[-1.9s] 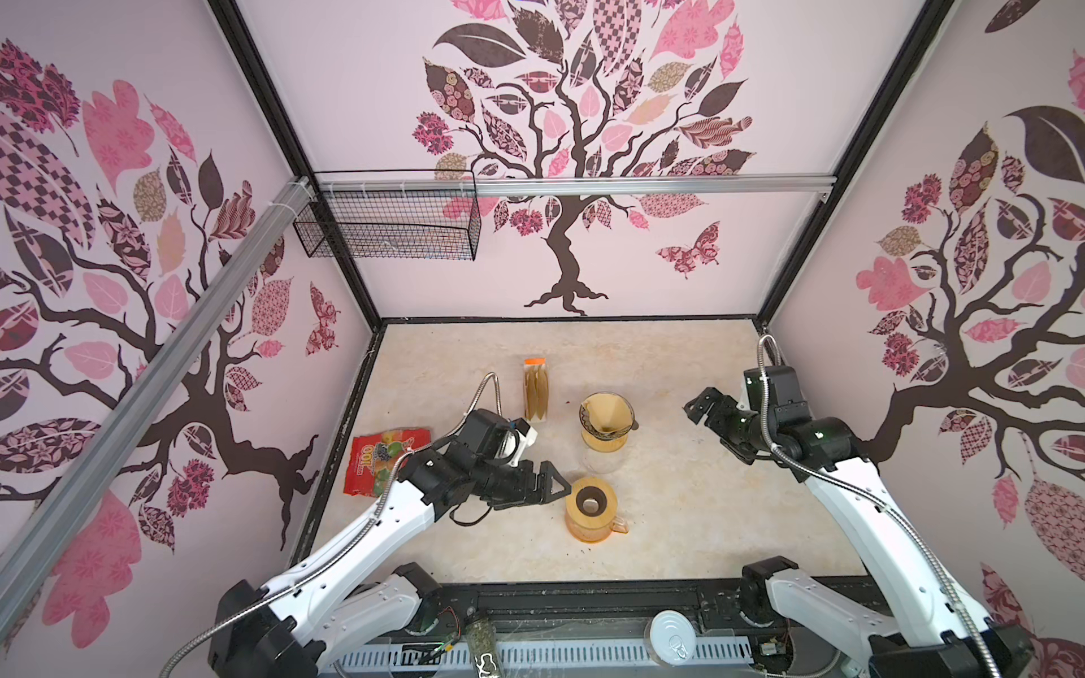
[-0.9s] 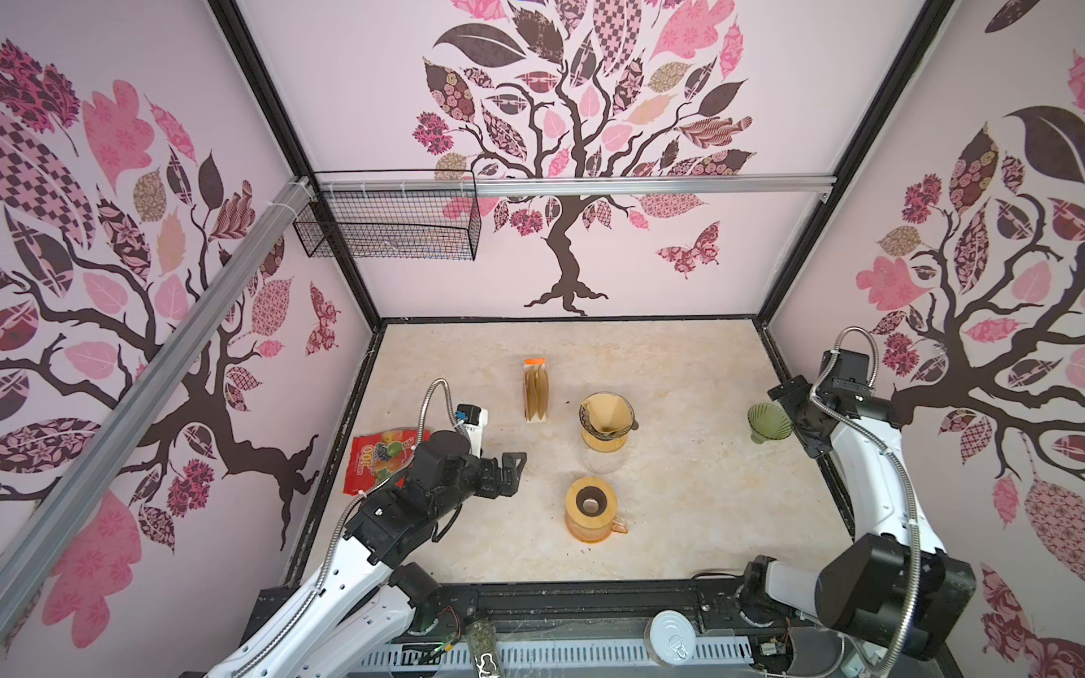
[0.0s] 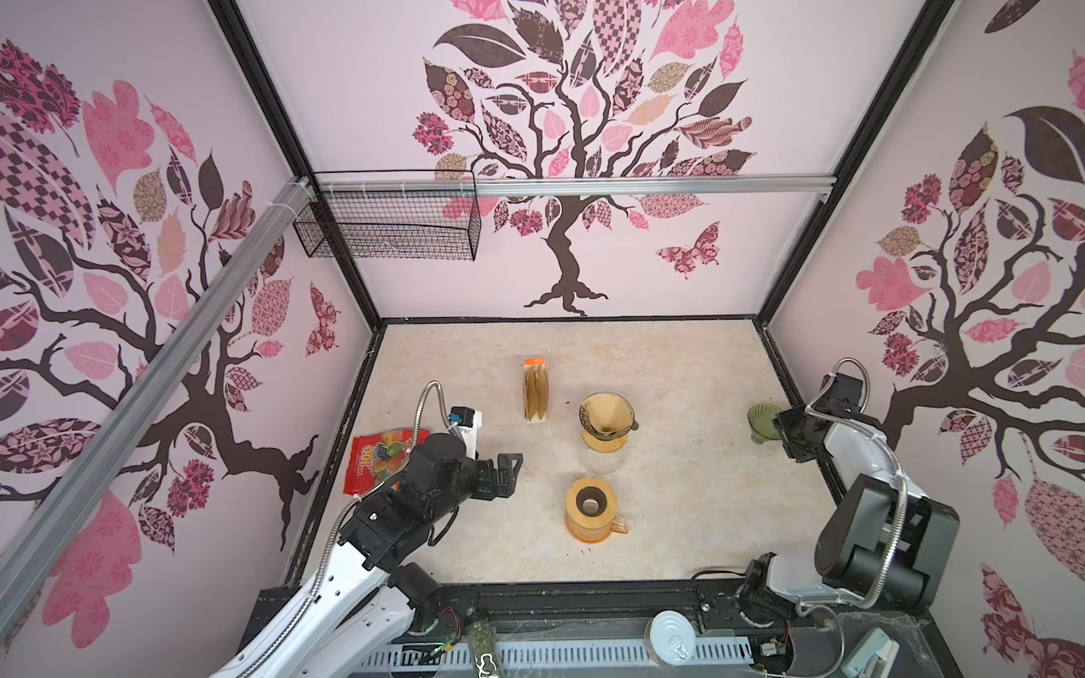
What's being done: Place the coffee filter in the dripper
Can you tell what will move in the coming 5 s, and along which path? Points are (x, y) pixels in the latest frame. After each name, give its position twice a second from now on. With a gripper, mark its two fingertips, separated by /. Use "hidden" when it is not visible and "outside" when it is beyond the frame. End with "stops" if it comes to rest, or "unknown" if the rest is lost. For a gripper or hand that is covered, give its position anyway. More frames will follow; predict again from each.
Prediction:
green ribbed dripper: (768, 422) (765, 421) (765, 411) (761, 385) (743, 367) (719, 359) (656, 422) (614, 476) (593, 487) stops
left gripper: (517, 466)/(524, 454) (517, 465)/(523, 453) (517, 464)/(522, 453) (521, 467)/(527, 456) (529, 471)/(536, 460) (537, 475)/(544, 463) (529, 471)/(536, 461) (531, 485)/(537, 475) (541, 489)/(546, 481) (549, 494)/(553, 485) (554, 495)/(558, 486)
right gripper: (773, 417)/(780, 432) (770, 420)/(775, 429) (772, 412)/(775, 419) (769, 393)/(772, 399) (753, 378)/(756, 385) (731, 370)/(734, 376) (673, 422)/(675, 429) (631, 471)/(632, 478) (611, 482)/(613, 489) stops

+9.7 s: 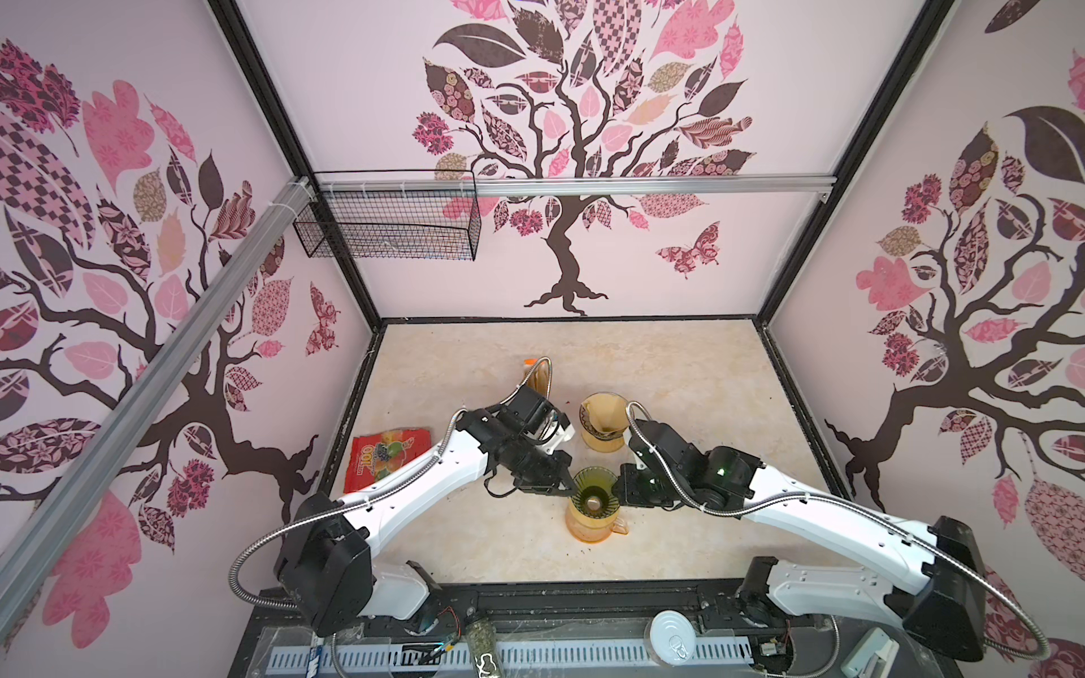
left gripper: (570, 495)/(575, 486) (570, 495)/(575, 486) (571, 495)/(576, 486) (580, 494)/(585, 485) (581, 492)/(587, 485) (581, 490)/(585, 483) (578, 490)/(582, 482) (560, 474)/(566, 466) (544, 444)/(551, 435) (536, 405)/(553, 402) (530, 382)/(549, 378)
right gripper: (612, 486)/(614, 493) (610, 485)/(612, 492) (612, 485)/(614, 492) (620, 486)/(622, 493) (621, 488)/(622, 495) (622, 487)/(624, 495) (626, 484)/(629, 495) (634, 463)/(643, 478) (644, 439)/(659, 462) (656, 431)/(680, 463) (657, 440)/(676, 472)

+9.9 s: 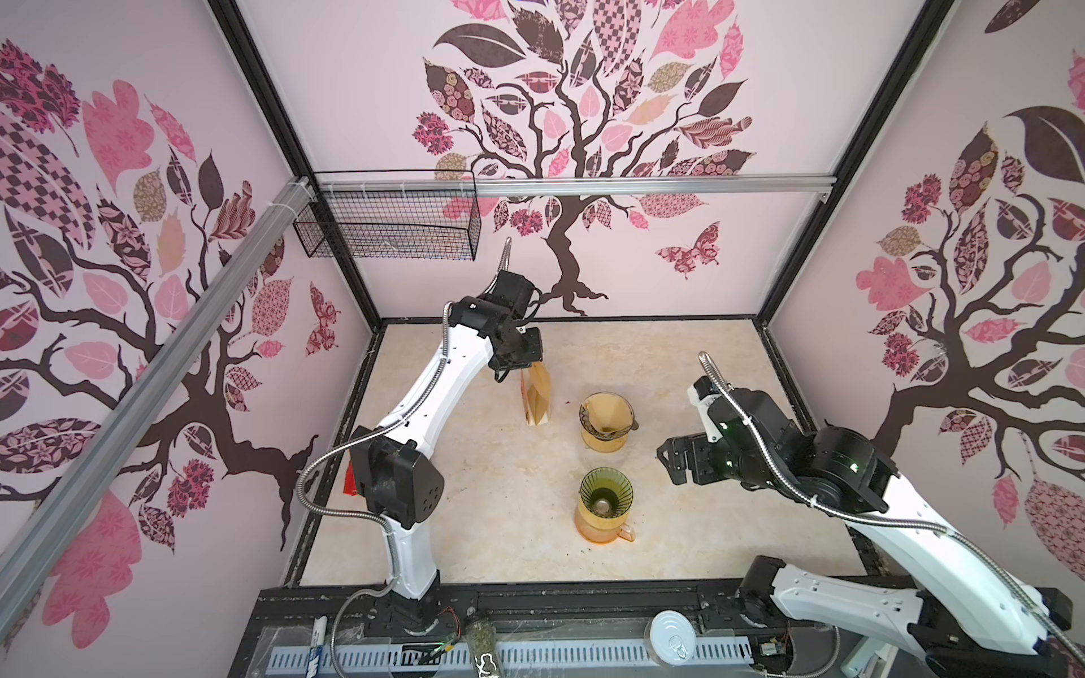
brown paper coffee filter: (537, 392) (539, 390) (564, 429) (585, 468) (599, 494) stops
left gripper: (531, 364)/(536, 363) (527, 364)/(532, 361) (550, 410)/(554, 406) (571, 451)/(575, 448) (588, 477)/(593, 475) (594, 486)/(599, 485) (590, 487)/(595, 486) (589, 488)/(594, 486) stops
right gripper: (656, 449)/(675, 483) (670, 446)/(690, 481) (658, 441)/(682, 479) (646, 441)/(673, 479) (637, 462)/(667, 498) (624, 480)/(651, 513) (617, 483)/(638, 513) stops

